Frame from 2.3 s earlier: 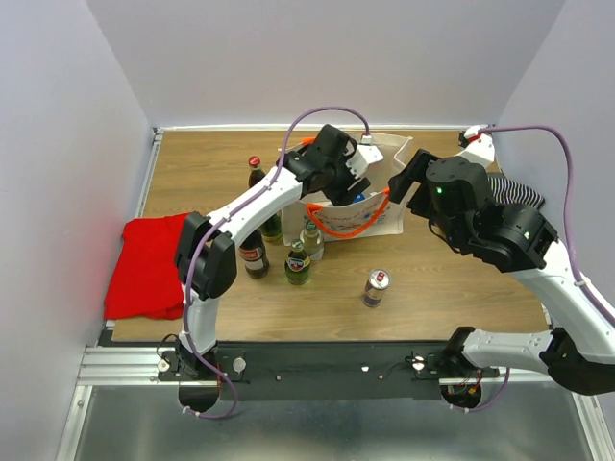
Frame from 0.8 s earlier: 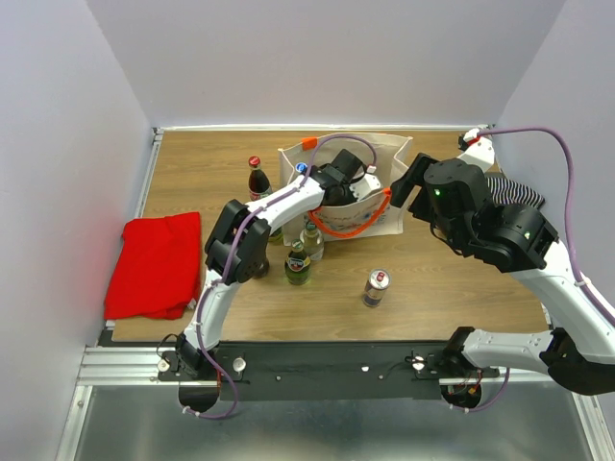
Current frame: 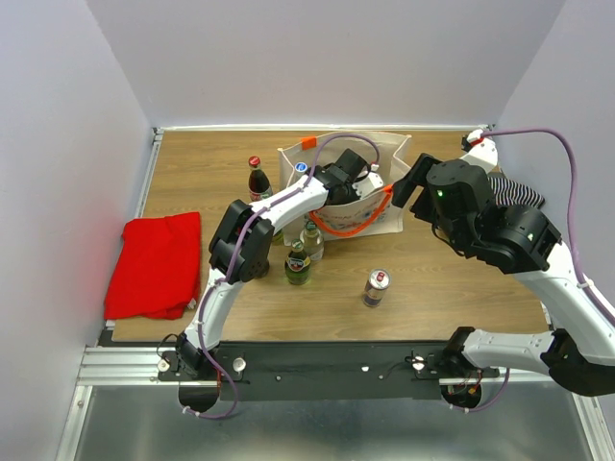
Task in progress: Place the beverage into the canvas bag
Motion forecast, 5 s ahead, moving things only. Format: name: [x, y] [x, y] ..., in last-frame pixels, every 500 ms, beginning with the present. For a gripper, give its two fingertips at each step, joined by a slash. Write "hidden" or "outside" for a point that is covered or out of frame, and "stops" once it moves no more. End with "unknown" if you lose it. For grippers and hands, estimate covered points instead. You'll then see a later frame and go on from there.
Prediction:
robot's left gripper: [331, 202]/[340, 217] [330, 199]/[339, 215] [333, 176]/[343, 192] [341, 164]/[341, 164] [340, 142]/[340, 142] [338, 152]/[351, 171] [335, 166]/[349, 189] [329, 179]/[343, 202] [324, 188]/[337, 211] [325, 190]/[338, 213] [331, 201]/[332, 204]

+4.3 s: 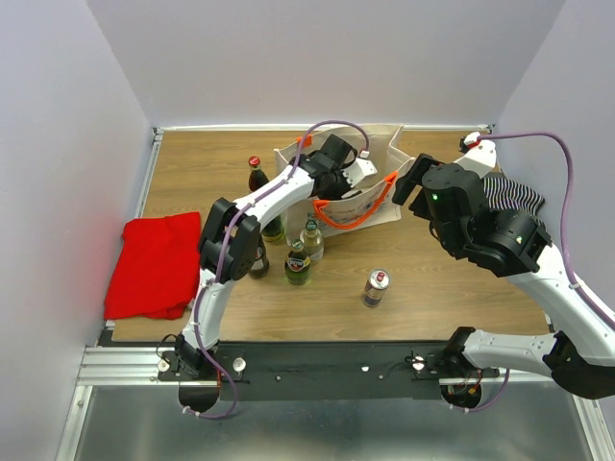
blue-labelled water bottle: hidden hidden [341, 196] [340, 193] [338, 186] [338, 175] [339, 166] [339, 160] [338, 156] [339, 151] [340, 177]
robot's left gripper: [324, 189]/[337, 212] [328, 195]/[338, 212] [330, 200]/[330, 200] [326, 198]/[326, 198] [326, 190]/[326, 190] [331, 171]/[331, 171] [333, 161]/[333, 161] [333, 156]/[333, 156] [332, 152]/[332, 152] [331, 145]/[331, 145] [337, 129]/[337, 129]
robot's right gripper: [401, 179]/[433, 191] [402, 179]/[434, 191] [402, 179]/[434, 191] [403, 179]/[434, 191] [403, 179]/[435, 191] [404, 182]/[435, 194] [399, 187]/[430, 197] [398, 184]/[430, 192] [412, 151]/[440, 160] [386, 105]/[412, 109] [360, 121]/[377, 126]

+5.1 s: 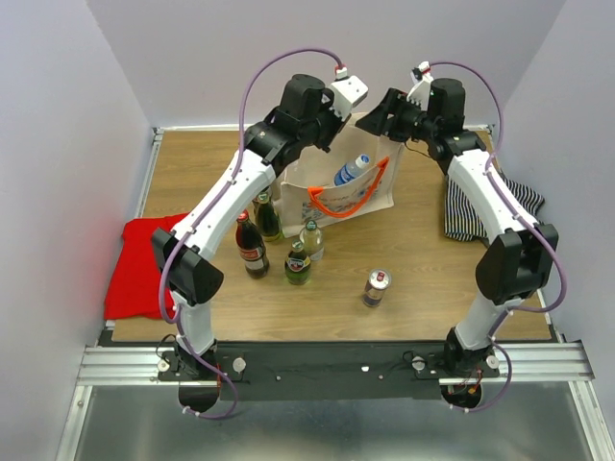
blue-labelled water bottle: [340, 181] [361, 186] [353, 187] [348, 191] [349, 191] [348, 191] [347, 191] [345, 188] [345, 186] [346, 185] [348, 176]
robot's left gripper: [337, 128]/[337, 128] [341, 134]/[345, 138] [343, 145]/[355, 161] [343, 165]/[357, 185] [343, 173]/[356, 193] [335, 182]/[349, 202] [329, 185]/[343, 205] [326, 181]/[340, 202] [320, 192]/[330, 205] stops
robot's right gripper: [358, 123]/[374, 128] [366, 121]/[385, 126] [380, 120]/[402, 125] [386, 128]/[409, 134] [394, 126]/[418, 132] [399, 127]/[425, 134] [400, 130]/[426, 137] stops

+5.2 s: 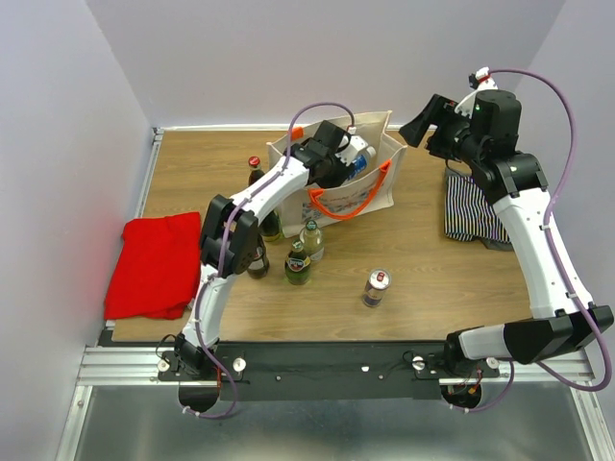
blue-labelled water bottle: [350, 172] [349, 162] [352, 146] [352, 136] [353, 133] [352, 132] [352, 131] [353, 130] [356, 124] stops
robot's left gripper: [323, 177]/[334, 188] [322, 168]/[334, 180] [325, 153]/[338, 165] [326, 147]/[340, 159] [327, 143]/[341, 155] [328, 143]/[342, 155] [328, 142]/[343, 154] [330, 142]/[344, 155] [331, 140]/[345, 153] [336, 126]/[353, 141] [343, 119]/[365, 142]
robot's right gripper: [403, 130]/[428, 138] [402, 130]/[427, 139] [402, 130]/[427, 139] [395, 119]/[417, 128] [381, 98]/[397, 105] [372, 105]/[385, 111] [369, 103]/[379, 109] [371, 101]/[374, 104] [372, 98]/[376, 101] [374, 78]/[379, 79] [361, 82]/[367, 80]

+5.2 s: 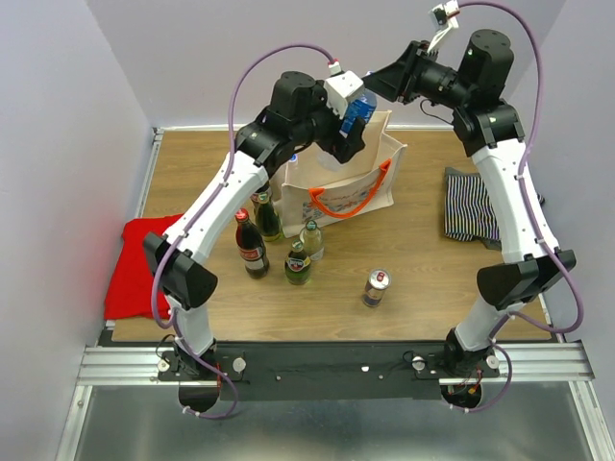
blue-labelled water bottle: [353, 121] [356, 116] [337, 144] [328, 172] [315, 174] [306, 180] [305, 184] [305, 188] stops
robot's left gripper: [340, 120]/[363, 144] [321, 117]/[347, 144] [290, 120]/[320, 138] [263, 124]/[295, 131] [258, 135]/[289, 139] [257, 136]/[285, 139] [257, 140]/[285, 142] [255, 141]/[282, 143] stops
robot's right gripper: [363, 80]/[369, 79] [366, 74]/[373, 72] [332, 107]/[341, 103] [326, 139]/[336, 136] [309, 137]/[319, 133] [297, 149]/[306, 143] [294, 160]/[303, 155] [292, 166]/[301, 161] [291, 172]/[300, 167] [290, 177]/[298, 172] [286, 176]/[295, 171]

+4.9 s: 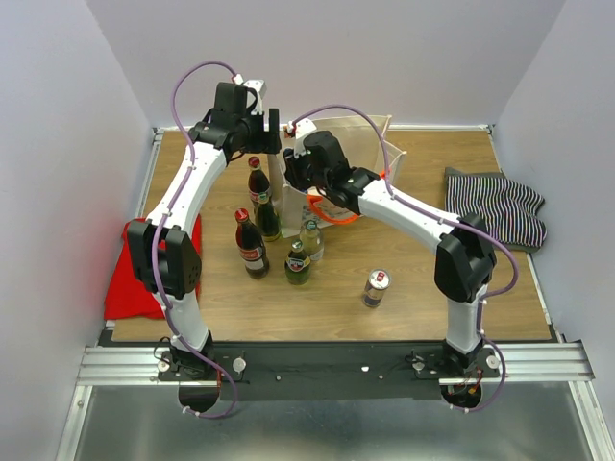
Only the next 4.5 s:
robot's right gripper: [286, 175]/[295, 171] [288, 176]/[296, 172] [285, 173]/[299, 166] [282, 164]/[298, 157] [320, 150]/[336, 150] [307, 163]/[322, 162] [305, 163]/[320, 163] [304, 178]/[317, 176] [304, 178]/[312, 176] [301, 179]/[309, 176]

